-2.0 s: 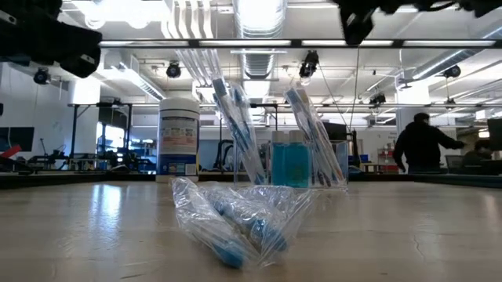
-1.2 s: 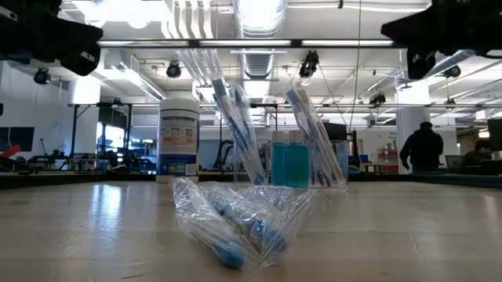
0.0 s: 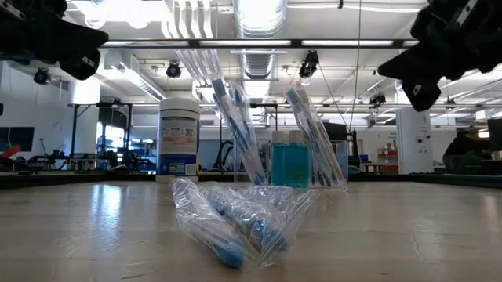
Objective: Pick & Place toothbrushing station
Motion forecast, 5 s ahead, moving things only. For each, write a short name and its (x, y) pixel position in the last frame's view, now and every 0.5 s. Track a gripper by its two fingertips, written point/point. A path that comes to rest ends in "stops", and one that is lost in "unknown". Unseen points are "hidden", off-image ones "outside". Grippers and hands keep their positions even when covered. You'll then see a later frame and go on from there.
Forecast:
wrapped blue and white toothbrush: (253, 219) (253, 219) (253, 219) (267, 215) (281, 212) (300, 210) (320, 208) (304, 149) hidden hidden (411, 8)
wrapped blue and white toothbrush: (209, 223) (209, 223) (209, 223) (222, 220) (234, 216) (237, 215) (238, 215) (229, 216) stops
robot's left gripper: (104, 40)/(103, 39) (103, 45)/(102, 44) (103, 46)/(102, 45) (102, 50)/(101, 49) (102, 49)/(100, 49) (101, 51)/(100, 50) (101, 51)/(100, 50) (101, 51)/(100, 50) (101, 49)/(100, 48) (102, 46)/(100, 45) (103, 43)/(101, 43)
robot's right gripper: (379, 71)/(379, 71) (327, 81)/(327, 81) (244, 92)/(258, 109) (212, 166)/(246, 173) (220, 205)/(251, 198) (242, 198)/(268, 190) (258, 211)/(271, 206) (239, 141)/(239, 141) outside outside outside

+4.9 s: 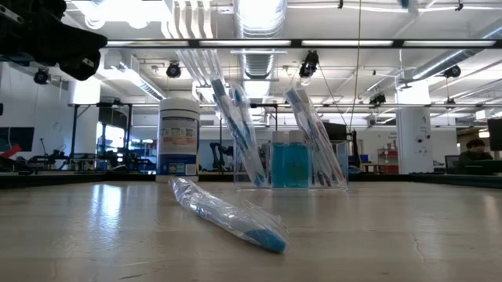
wrapped blue and white toothbrush: (408, 5) (426, 22) (448, 36) (459, 41) (461, 41) (454, 42) (446, 43) (442, 43) (423, 46) (393, 48) (364, 59)
robot's left gripper: (103, 43)/(101, 43) (103, 46)/(101, 45) (102, 45)/(101, 44) (102, 45)/(101, 45) (103, 46)/(102, 45) (103, 46)/(101, 45) (103, 45)/(101, 45) (105, 32)/(104, 31) (107, 29)/(105, 28) (111, 52)/(110, 51) (112, 52)/(111, 51)
robot's right gripper: outside outside outside outside outside outside (442, 6)/(442, 7) (440, 8)/(439, 9) (420, 31)/(419, 31) (388, 20)/(388, 20) (358, 43)/(358, 43)

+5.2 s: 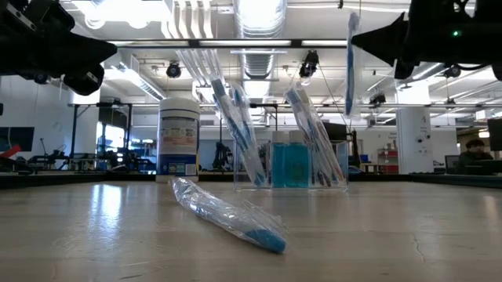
wrapped blue and white toothbrush: (353, 66) (330, 85) (326, 111) (325, 129) stops
robot's left gripper: (112, 52)/(111, 51) (112, 52)/(111, 51) (112, 47)/(111, 46) (112, 33)/(111, 31) (112, 33)/(111, 31) (112, 33)/(111, 32) (112, 38)/(111, 36) (112, 38)/(112, 38) (110, 37)/(109, 36) (103, 39)/(102, 38) (96, 37)/(95, 35)
robot's right gripper: (353, 40)/(353, 40) (329, 58)/(330, 58) (322, 86)/(322, 86) (320, 104)/(320, 104) (321, 119)/(321, 119) (320, 95)/(323, 98) (324, 54)/(327, 61) (313, 44)/(313, 46) (245, 96)/(246, 98) (181, 149)/(215, 157) (190, 217)/(225, 216)

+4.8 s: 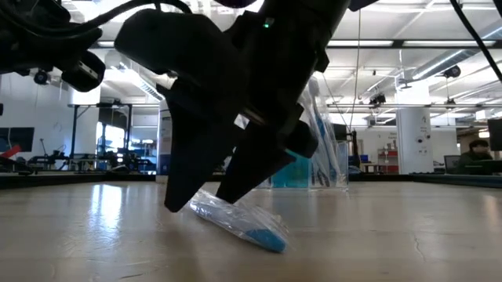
wrapped blue and white toothbrush: (229, 216) (247, 207) (247, 182) (318, 20) (375, 22) (372, 24) (360, 17) (353, 13) (349, 12) (347, 12) (325, 15)
robot's left gripper: (97, 37)/(96, 36) (96, 39)/(95, 39) (96, 44)/(94, 42) (82, 36)/(81, 35) (77, 21)/(76, 20) outside outside outside outside outside outside
robot's right gripper: (177, 204)/(219, 206) (209, 221)/(223, 220) (222, 172)/(222, 172) (259, 6)/(259, 6) outside outside outside outside outside outside outside

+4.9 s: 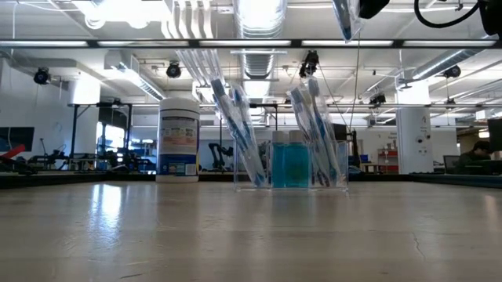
wrapped blue and white toothbrush: (345, 14) (242, 18) (144, 22) (112, 32) (105, 46) (111, 55) (121, 25) (171, 13) (224, 34) (251, 82) (257, 112)
robot's left gripper: outside outside outside outside (99, 22)/(98, 20) (106, 41)/(105, 40) (109, 9)/(108, 8) outside (216, 7)/(216, 5) (251, 60)/(252, 60) (255, 101)/(256, 101)
robot's right gripper: outside outside outside outside outside (410, 19)/(410, 19) (410, 31)/(410, 31) (405, 27)/(405, 27) (404, 29)/(403, 29) (403, 33)/(403, 33) (403, 33)/(402, 34)

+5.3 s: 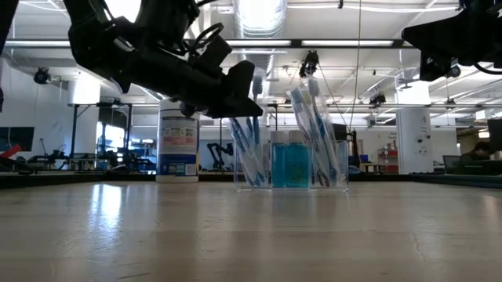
wrapped blue and white toothbrush: (258, 127) (266, 126) stops
robot's left gripper: (258, 110)/(259, 110) (262, 103)/(267, 101) (241, 61)/(243, 57) (160, 23)/(157, 20) (123, 45)/(123, 45) (112, 60)/(112, 60) (106, 58)/(106, 58) (107, 61)/(106, 61) stops
robot's right gripper: (403, 33)/(402, 34) (403, 34)/(402, 34) (403, 34)/(403, 34) (403, 35)/(402, 35) (398, 40)/(398, 41) (402, 31)/(402, 31) (392, 38)/(392, 38) stops

